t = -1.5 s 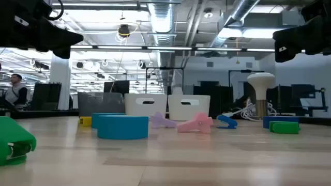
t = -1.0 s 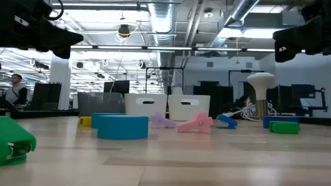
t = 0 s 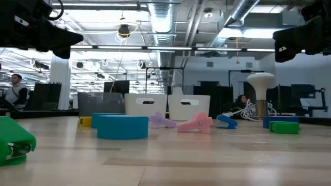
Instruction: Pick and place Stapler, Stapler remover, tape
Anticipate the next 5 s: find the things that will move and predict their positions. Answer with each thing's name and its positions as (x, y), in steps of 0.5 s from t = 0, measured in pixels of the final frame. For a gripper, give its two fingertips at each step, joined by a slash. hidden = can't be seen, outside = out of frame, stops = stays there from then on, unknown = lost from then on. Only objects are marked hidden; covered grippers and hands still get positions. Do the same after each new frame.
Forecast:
robot's left gripper: (83, 39)/(83, 39) (83, 37)/(83, 37) (83, 35)/(83, 35) (83, 31)/(83, 31) (96, 27)/(96, 26) (114, 29)/(114, 28) (114, 20)/(114, 20) stops
robot's right gripper: (274, 36)/(274, 36) (273, 36)/(273, 36) (273, 36)/(273, 36) (273, 30)/(273, 30) (264, 17)/(264, 17) (271, 49)/(271, 49) (261, 49)/(261, 49) (276, 85)/(278, 86) (283, 107)/(287, 105) (285, 126)/(287, 122) (282, 127)/(282, 126)

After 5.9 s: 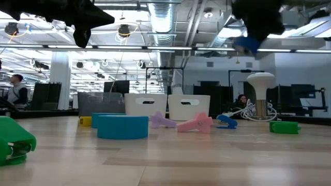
dark blue tape roll: (247, 45) (218, 42) (193, 50) (184, 77) (186, 96) (187, 102) (187, 103) hidden hidden hidden hidden
robot's right gripper: (246, 52)/(247, 53) (220, 33)/(221, 34) (190, 54)/(191, 55) (187, 83)/(187, 83) (187, 101)/(187, 101) (189, 103)/(190, 103) (188, 104)/(190, 103) (183, 74)/(185, 74) (199, 31)/(199, 33) (234, 24)/(234, 27) outside

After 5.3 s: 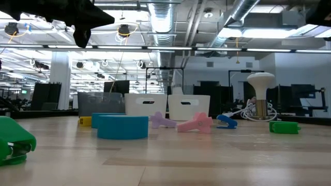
beige staple remover: hidden hidden hidden hidden hidden (330, 111) (284, 67) (231, 56) (178, 46) (153, 67) (145, 97)
robot's left gripper: (114, 21)/(114, 21) (114, 21)/(114, 21) (114, 21)/(114, 21) (114, 22)/(114, 22) (114, 22)/(114, 22) (114, 23)/(114, 23) (114, 23)/(114, 23) (114, 23)/(114, 23) (113, 20)/(113, 20) (106, 5)/(106, 5) (106, 5)/(106, 4)
robot's right gripper: outside outside outside outside outside outside (277, 62)/(277, 62) (216, 37)/(216, 37) (176, 39)/(176, 39) (154, 67)/(154, 67) (147, 94)/(147, 94)

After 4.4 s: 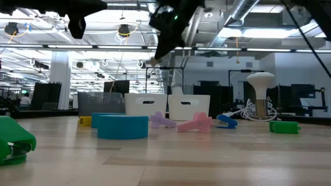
beige staple remover: (155, 61) (147, 91) (145, 102) hidden hidden hidden hidden hidden hidden hidden hidden
robot's left gripper: (107, 6)/(107, 6) (106, 5)/(106, 4) (106, 5)/(106, 4) (106, 5)/(106, 4) (105, 9)/(104, 9) (101, 25)/(101, 25) (98, 28)/(98, 27) (95, 41)/(95, 41) (74, 24)/(74, 24) (6, 44)/(6, 44) outside
robot's right gripper: (156, 59)/(156, 59) (147, 89)/(147, 89) (146, 97)/(146, 97) (143, 97)/(145, 96) (149, 51)/(150, 51) (182, 26)/(182, 26) (219, 18)/(219, 18) (238, 21)/(238, 21) (249, 25)/(249, 25) (252, 28)/(252, 28) (251, 32)/(251, 32)

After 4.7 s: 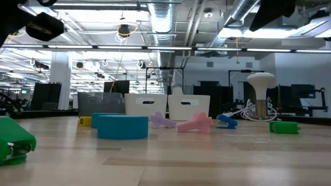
small blue stapler: hidden hidden hidden hidden hidden (1, 112) (57, 79) (101, 62) (106, 81) (107, 98) hidden
robot's left gripper: outside outside outside outside outside outside (68, 80)/(64, 79) (105, 63)/(105, 63) (108, 83)/(109, 83) (110, 105)/(111, 105) (109, 109)/(113, 110)
robot's right gripper: (251, 30)/(251, 30) (251, 32)/(251, 32) (250, 31)/(250, 31) (249, 31)/(249, 31) (247, 29)/(247, 29) (247, 29)/(247, 29) (247, 30)/(247, 30) (246, 29)/(246, 29) (244, 32)/(244, 32) stops

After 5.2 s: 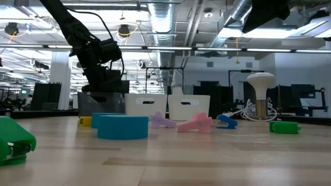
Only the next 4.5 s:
small yellow stapler: (86, 121) (86, 121) (86, 121) (86, 121) (86, 121) (86, 121) (86, 121) (82, 121) (75, 121) (75, 121)
robot's left gripper: (109, 109)/(113, 110) (123, 76)/(124, 75) (121, 44)/(121, 44) (84, 66)/(84, 66) (89, 71)/(88, 71) (99, 83)/(87, 85) (93, 100)/(76, 99) (96, 120)/(78, 119) (94, 127)/(77, 127) (103, 102)/(103, 96)

